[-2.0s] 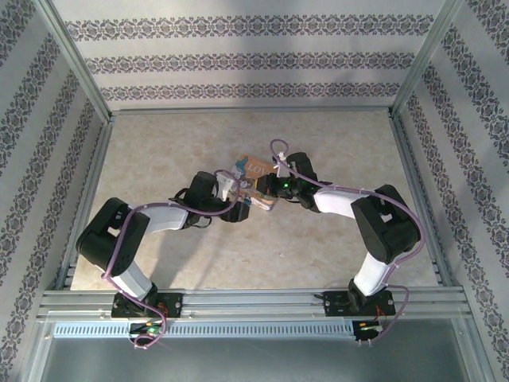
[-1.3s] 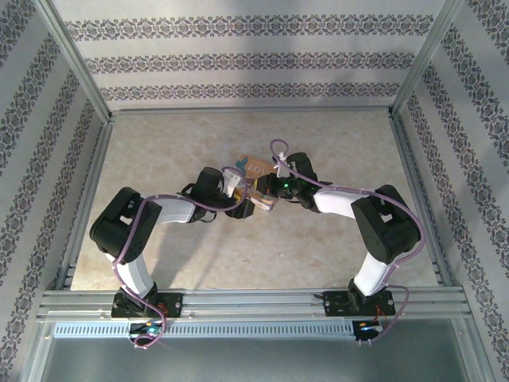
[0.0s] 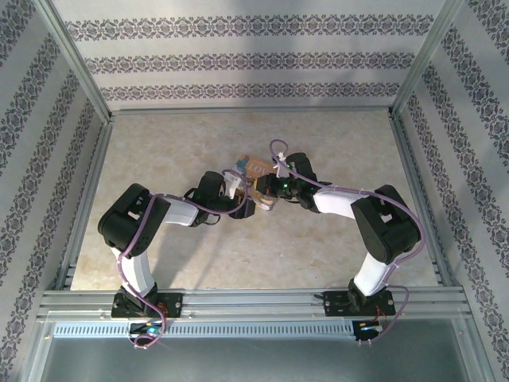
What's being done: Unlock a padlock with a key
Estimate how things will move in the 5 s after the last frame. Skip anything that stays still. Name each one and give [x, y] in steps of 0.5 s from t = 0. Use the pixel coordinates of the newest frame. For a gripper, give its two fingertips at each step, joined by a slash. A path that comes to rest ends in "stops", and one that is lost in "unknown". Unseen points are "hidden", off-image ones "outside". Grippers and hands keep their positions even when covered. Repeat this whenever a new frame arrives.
robot's right gripper: [254, 185]/[254, 185] [254, 185]/[254, 185] [253, 185]/[254, 185] [254, 184]/[254, 184] [254, 186]/[254, 186] [268, 202]/[269, 202] [265, 216]/[265, 216] [265, 217]/[265, 217] [265, 214]/[266, 214] [265, 212]/[265, 211] [265, 209]/[265, 209]

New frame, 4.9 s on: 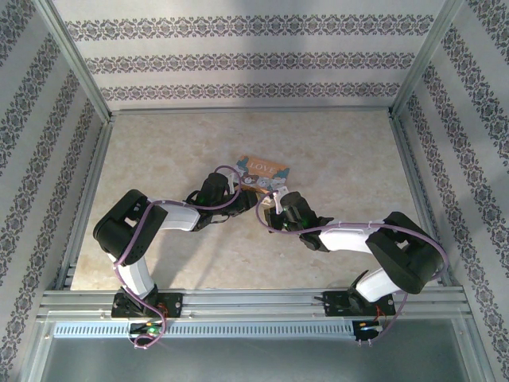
robot's left gripper: [258, 201]/[261, 199] [258, 201]/[262, 199] [258, 201]/[261, 199] [256, 199]/[260, 197] [256, 198]/[259, 196] [256, 199]/[260, 197] [257, 197]/[260, 195] [257, 199]/[261, 197] [258, 201]/[263, 198] [241, 197]/[248, 192] [215, 200]/[223, 194]
robot's right gripper: [265, 210]/[265, 210] [264, 208]/[264, 208] [264, 207]/[264, 207] [261, 205]/[261, 205] [260, 204]/[261, 204] [260, 203]/[261, 203] [259, 200]/[259, 200] [259, 203]/[259, 203] [260, 204]/[260, 204] [259, 203]/[259, 203] [252, 206]/[252, 206]

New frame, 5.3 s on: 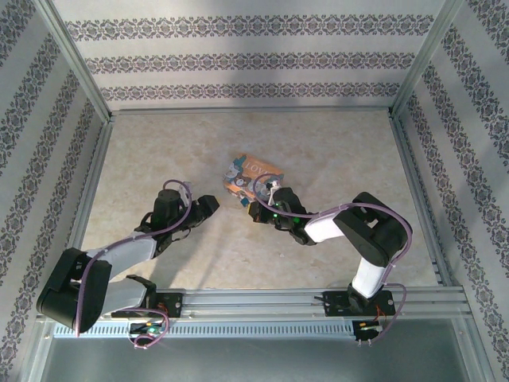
robot's left gripper: [213, 208]/[221, 201] [218, 208]/[223, 199] [228, 208]/[230, 200] [238, 206]/[240, 200] [241, 203]/[241, 198] [241, 200]/[242, 198] [241, 199]/[241, 198] [241, 196]/[241, 196] stops
robot's right gripper: [248, 207]/[248, 207] [243, 208]/[243, 208] [243, 207]/[243, 207] [242, 208]/[243, 208] [242, 207]/[242, 207] [243, 205]/[243, 205] [253, 194]/[260, 194] [258, 200]/[268, 190] [256, 213]/[259, 194] [250, 215]/[250, 200] [247, 211]/[247, 202]

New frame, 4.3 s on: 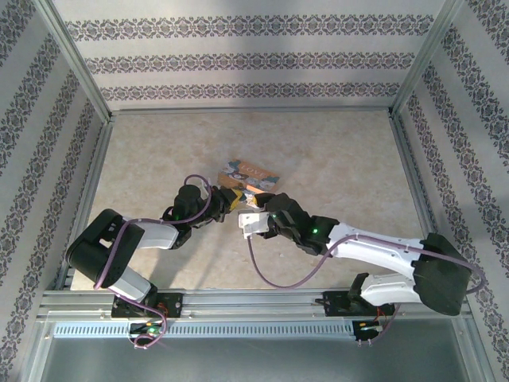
small blue padlock: [243, 198] [243, 198] [243, 197] [243, 196] [243, 196] [243, 195] [242, 196] [241, 198] [241, 199] [241, 203] [239, 211]
small silver key: [247, 202] hidden hidden hidden hidden hidden hidden hidden hidden [245, 209] [243, 216]
robot's left gripper: [242, 195]/[242, 194] [243, 195]/[243, 194] [243, 195]/[243, 194] [243, 194]/[243, 194] [243, 194]/[243, 194] [242, 193]/[242, 193] [242, 193]/[242, 192] [241, 192]/[241, 191] [242, 193]/[242, 192] [243, 198]/[243, 197] [239, 208]/[239, 208]
robot's right gripper: [253, 217]/[254, 200] [247, 213]/[247, 203] [246, 209]/[245, 202] [245, 205]/[245, 201] [245, 202]/[245, 198] [245, 199]/[245, 199] [244, 199]/[244, 199] [243, 198]/[243, 197] [244, 199]/[244, 199] [247, 204]/[257, 192] [262, 193]/[282, 182]

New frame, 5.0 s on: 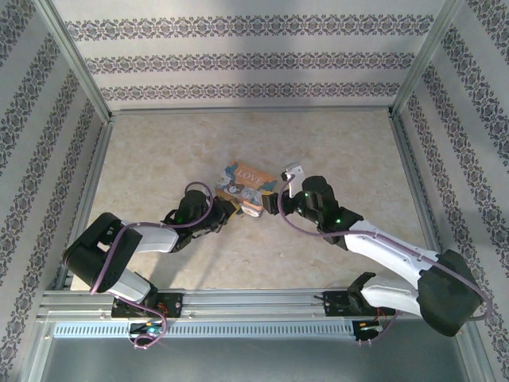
small blue padlock: [239, 211] [241, 211] [242, 212] [242, 212] [242, 212] [242, 212] [244, 212] [250, 215] [252, 216] [252, 216] hidden
small silver key: [243, 216] [244, 216] [245, 217] [246, 217] [245, 217] [245, 217] [247, 218] [252, 221] [254, 222] [254, 222] hidden
robot's left gripper: [239, 208]/[239, 208] [241, 210]/[241, 210] [239, 214]/[242, 210] [236, 214]/[240, 208] [201, 190]/[218, 181] [214, 180]/[230, 174] [222, 182]/[236, 176] [221, 201]/[236, 194] [218, 204]/[232, 197] [218, 180]/[231, 176] [235, 180]/[246, 176]
robot's right gripper: [263, 193]/[283, 182] [246, 186]/[263, 184] [245, 190]/[262, 190] [244, 190]/[261, 190] [254, 179]/[278, 179] [255, 191]/[276, 196] [248, 188]/[268, 194] [244, 177]/[264, 182] [248, 172]/[268, 174] [257, 202]/[273, 199] [249, 218]/[261, 215]

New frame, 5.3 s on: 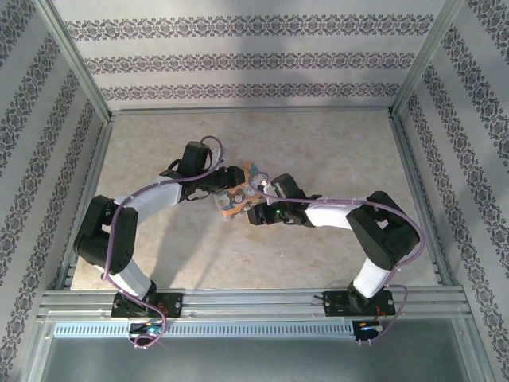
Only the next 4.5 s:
robot's right gripper: [248, 216]/[258, 214] [248, 216]/[255, 215] [250, 215]/[252, 215] [253, 213]/[255, 213] [256, 212]/[257, 213] [258, 212]/[258, 212] [255, 212]/[259, 212] [247, 214]/[256, 214] [247, 208]/[265, 208] [262, 203]/[273, 206]

